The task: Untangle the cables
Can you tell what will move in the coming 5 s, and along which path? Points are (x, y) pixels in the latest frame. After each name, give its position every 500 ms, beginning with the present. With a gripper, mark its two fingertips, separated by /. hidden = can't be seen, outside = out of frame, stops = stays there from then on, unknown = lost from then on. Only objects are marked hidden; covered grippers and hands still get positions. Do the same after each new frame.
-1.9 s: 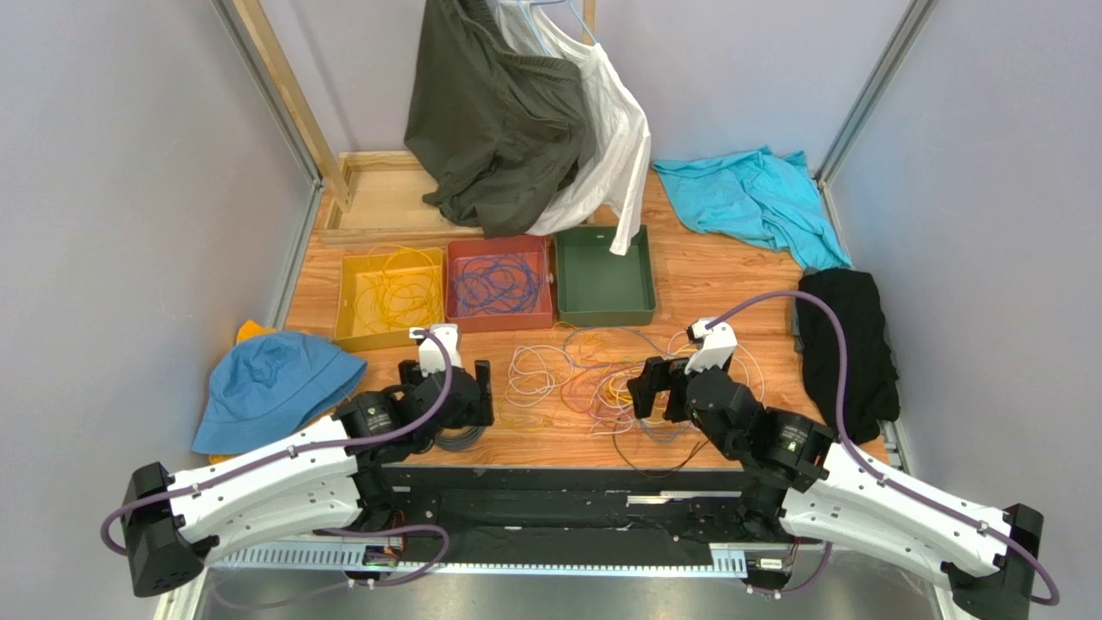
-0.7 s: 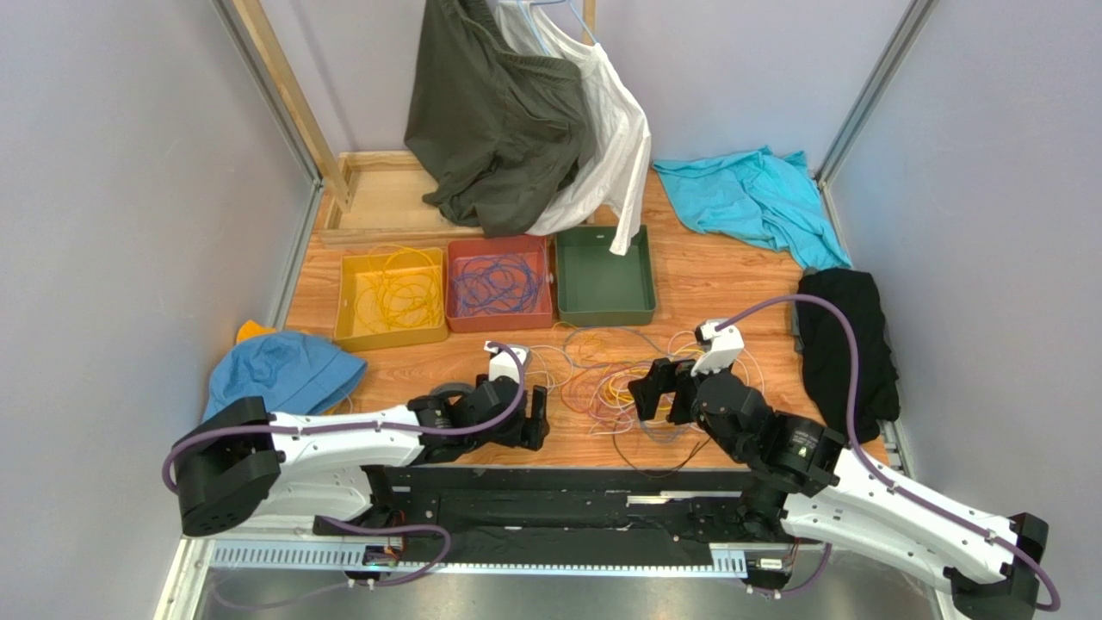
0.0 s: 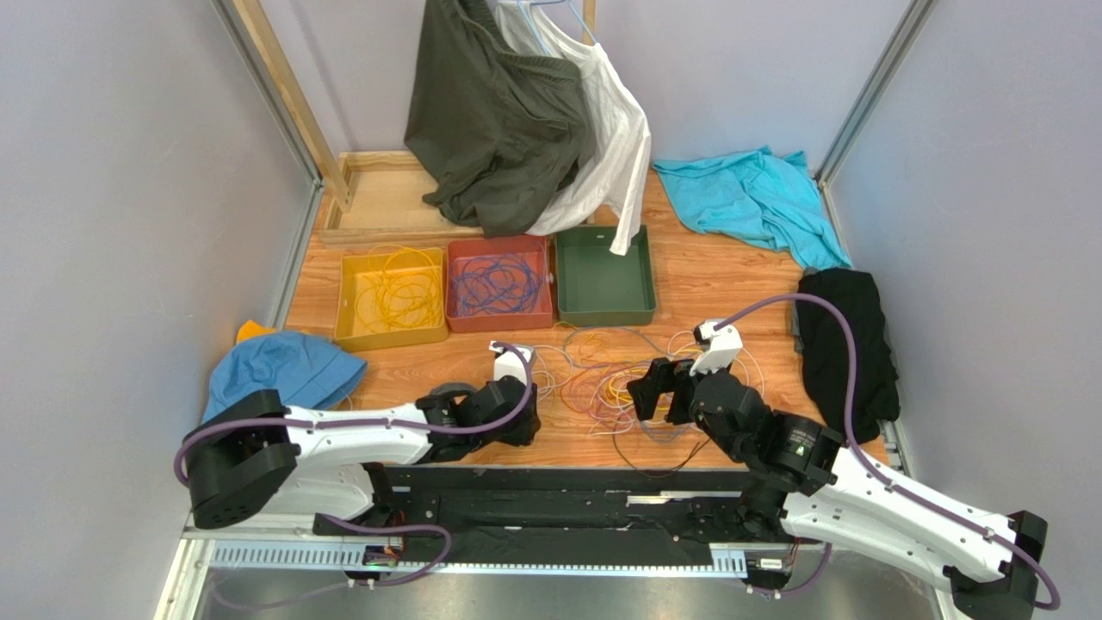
short yellow cable: (568, 370) (568, 370) (565, 371) (546, 319) (533, 273) (530, 280) (457, 285) (405, 289) stops
robot's left gripper: (529, 421)/(539, 423) (522, 431)/(534, 435) (535, 432)/(535, 432) (533, 339)/(533, 339) (528, 277)/(528, 277) (538, 303)/(538, 303) (452, 259)/(452, 259) (406, 242)/(406, 242) (401, 261)/(401, 261) (370, 269)/(414, 249) (482, 343)/(518, 341)
robot's right gripper: (630, 384)/(675, 378) (629, 388)/(673, 381) (630, 388)/(674, 382) (632, 387)/(676, 380) (621, 373)/(660, 366) (620, 354)/(643, 339) (624, 361)/(649, 349) (642, 369)/(672, 361) (649, 374)/(680, 368) (643, 376)/(676, 370) (630, 380)/(664, 374)

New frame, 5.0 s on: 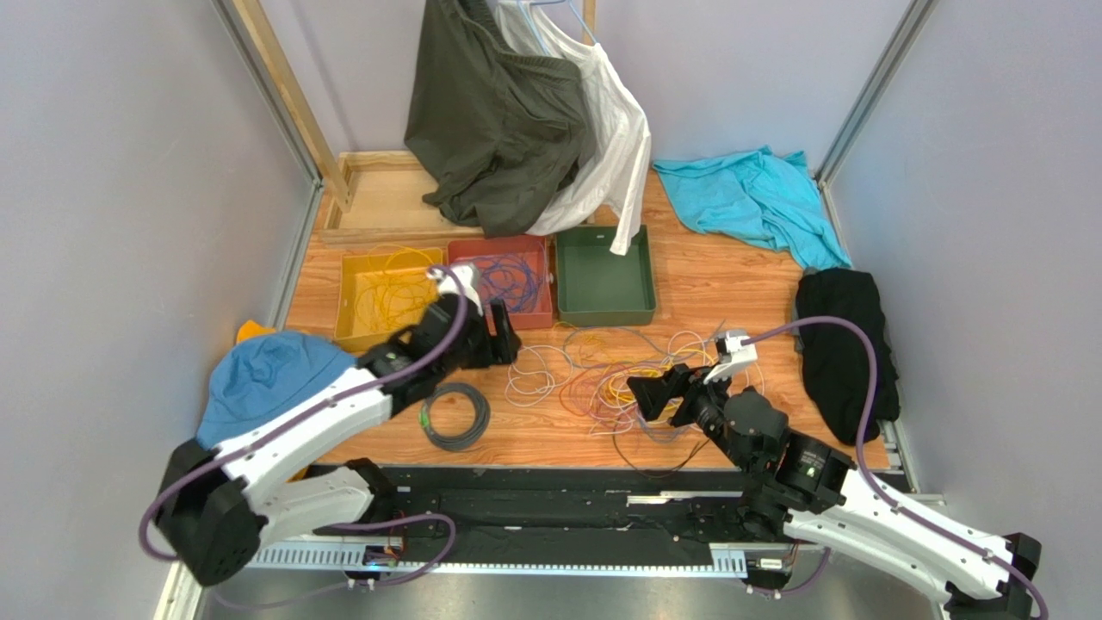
short white cable: (537, 374) (537, 374) (538, 374) (542, 375) hidden (565, 389) (565, 392) (568, 398) (579, 406) stops
robot's left gripper: (482, 343)/(518, 341) (505, 374)/(540, 372) (512, 364)/(539, 361) (523, 355)/(523, 355) (546, 372)/(576, 380) (550, 388)/(563, 392) (543, 368)/(543, 368) (546, 347)/(546, 347) (540, 391)/(567, 403) (558, 398)/(579, 406) (564, 390)/(564, 390)
robot's right gripper: (630, 380)/(664, 374) (628, 382)/(662, 377) (632, 382)/(665, 377) (631, 386)/(664, 380) (617, 387)/(650, 380) (620, 386)/(653, 379) (621, 386)/(654, 379) (597, 380)/(627, 368) (605, 382)/(635, 371) (614, 390)/(645, 381) (616, 389)/(648, 381)

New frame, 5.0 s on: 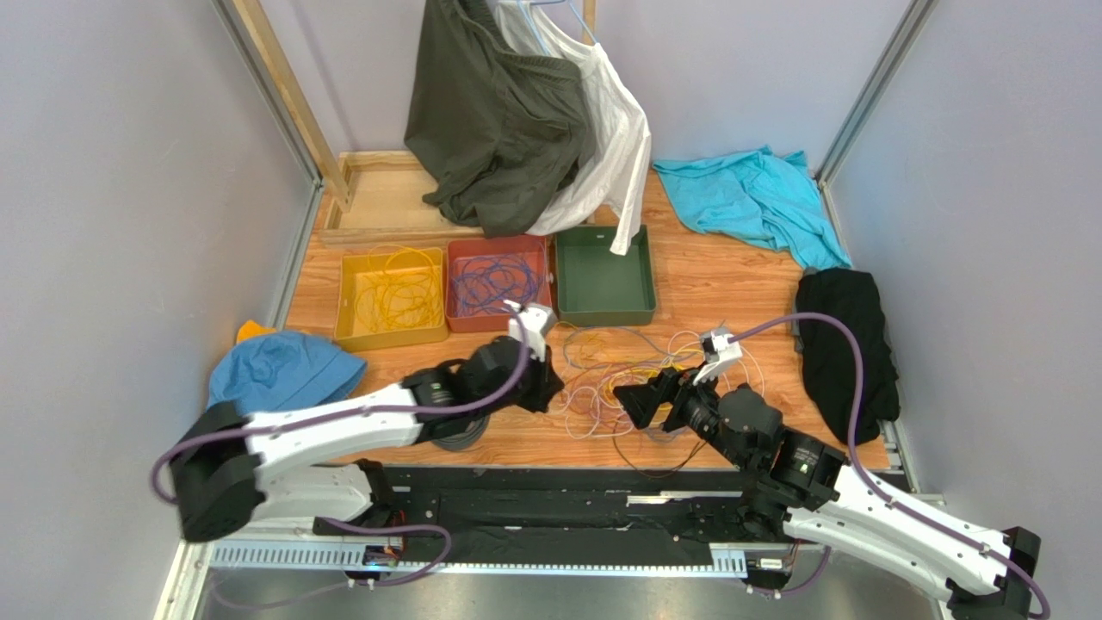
short white cable: (575, 403) (553, 346) (534, 329) (522, 275) (515, 272) (483, 282) (548, 280) (570, 275) (586, 273) (596, 270) (596, 269)
robot's left gripper: (562, 385)/(562, 385) (533, 296)/(533, 296) (542, 297)/(542, 297) (516, 228)/(516, 228) (504, 236)/(504, 236) (492, 249)/(492, 249) (536, 244)/(536, 244) (587, 226)/(587, 226) (610, 223)/(613, 224) (574, 248)/(616, 256) (551, 372)/(587, 385)
robot's right gripper: (616, 389)/(648, 381) (591, 373)/(621, 357) (574, 361)/(600, 335) (552, 347)/(586, 324) (597, 341)/(597, 341) (644, 367)/(660, 365) (642, 338)/(685, 334) (667, 354)/(703, 348) (669, 360)/(704, 353) (666, 361)/(702, 355) (649, 376)/(683, 371)

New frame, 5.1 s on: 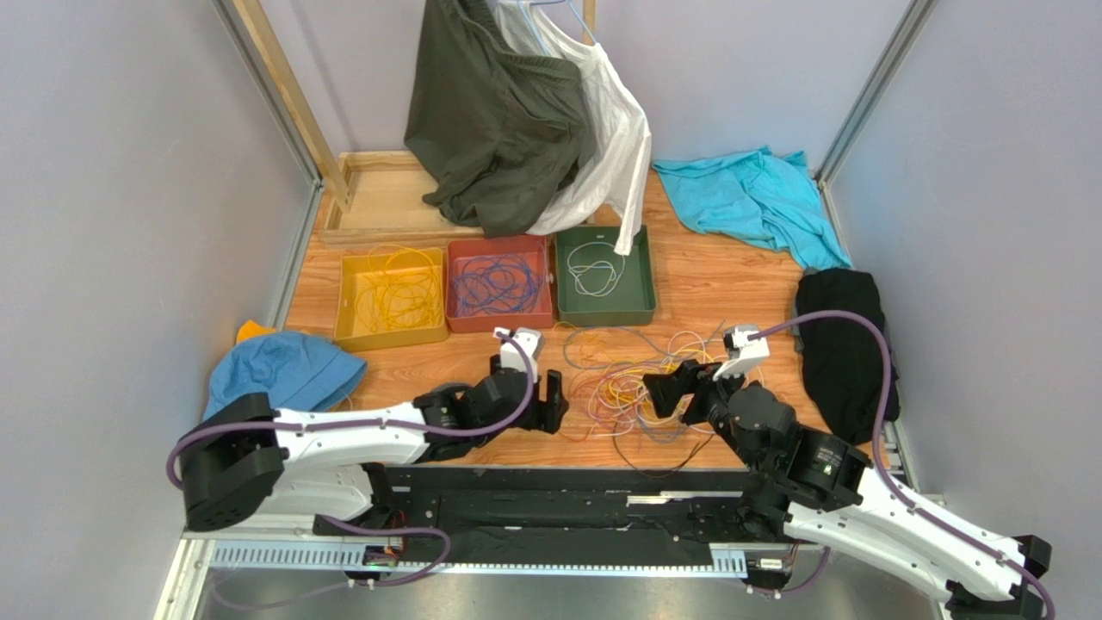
blue cable: (658, 417) (658, 417) (658, 417) (658, 417) (645, 396) (610, 340) (584, 365) (575, 375) stops
long white cable: (634, 394) (634, 394) (634, 394) (634, 394) (625, 379) (600, 338) (577, 354) (578, 367) (582, 371) (582, 377) (582, 380)
robot's left gripper: (531, 391)/(567, 402) (501, 377)/(543, 378) (496, 391)/(539, 391) (503, 398)/(544, 400) (503, 400)/(544, 402) (487, 380)/(528, 379) (445, 367)/(483, 364) (511, 344)/(548, 364) (510, 316)/(548, 340) (543, 333)/(576, 364) (548, 338)/(573, 362)
robot's right gripper: (646, 377)/(680, 372) (655, 371)/(692, 374) (661, 382)/(685, 387) (661, 406)/(685, 413) (670, 408)/(670, 408) (639, 321)/(639, 321) (588, 343)/(588, 343) (585, 345)/(585, 345) (597, 359)/(597, 359) stops

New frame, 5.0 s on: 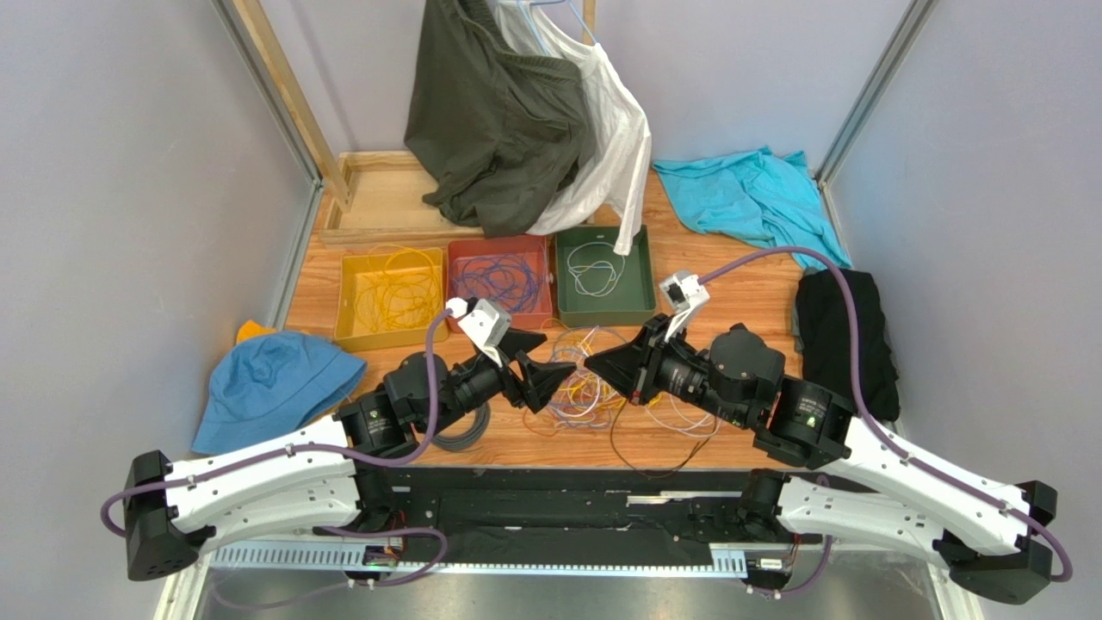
blue cable: (572, 375) (565, 370) (512, 303) (482, 240) (504, 253) (499, 280) stops
long white cable: (582, 379) (585, 415) (597, 449) (602, 455) (604, 455) (604, 455) (604, 455) (604, 455) (604, 455) (602, 453) (596, 446)
robot's left gripper: (547, 337)/(575, 363) (552, 347)/(552, 347) (498, 267)/(498, 267) (456, 212)/(456, 212) (481, 200)/(481, 200) (491, 233)/(494, 233) (462, 257)/(510, 255) (550, 355)/(587, 367) (542, 426)/(574, 437) (568, 446)/(581, 450) (563, 429)/(563, 429)
robot's right gripper: (587, 359)/(587, 359) (598, 361)/(615, 352) (626, 377)/(644, 370) (627, 389)/(643, 382) (659, 387)/(673, 382) (663, 387)/(677, 382) (663, 384)/(679, 380) (663, 386)/(679, 384) (652, 397)/(667, 396) stops

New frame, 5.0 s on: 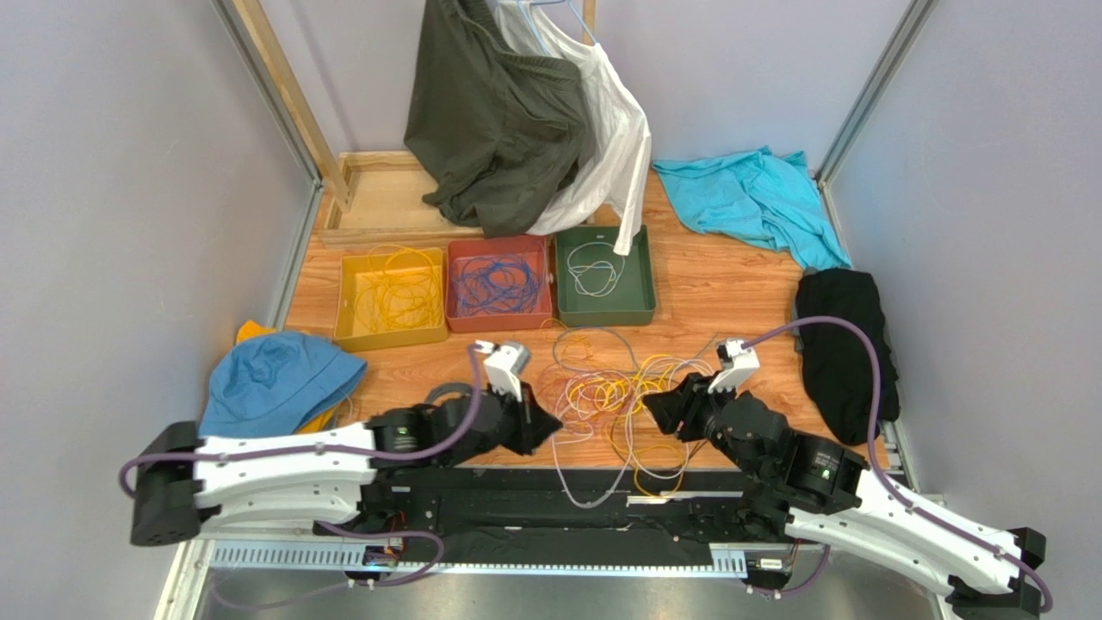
long white cable: (596, 446) (541, 359) (541, 292) (535, 288) (520, 289) (575, 296) (627, 310) (611, 306) (601, 241) (587, 205) (591, 270)
robot's left gripper: (561, 422)/(561, 422) (496, 261)/(496, 261) (461, 127)/(461, 127) (465, 109)/(465, 109) (441, 181)/(441, 181) (469, 272)/(469, 272) (503, 316)/(553, 336) (471, 377)/(513, 384) (472, 418)/(508, 422) (476, 424)/(512, 428) (477, 429)/(512, 433)
robot's right gripper: (646, 398)/(660, 396) (628, 380)/(645, 376) (611, 375)/(632, 367) (581, 374)/(608, 363) (592, 304)/(592, 304) (664, 187)/(664, 187) (619, 205)/(619, 205) (633, 196)/(633, 196) (615, 148)/(615, 148) (614, 104)/(614, 104) (625, 197)/(625, 197)

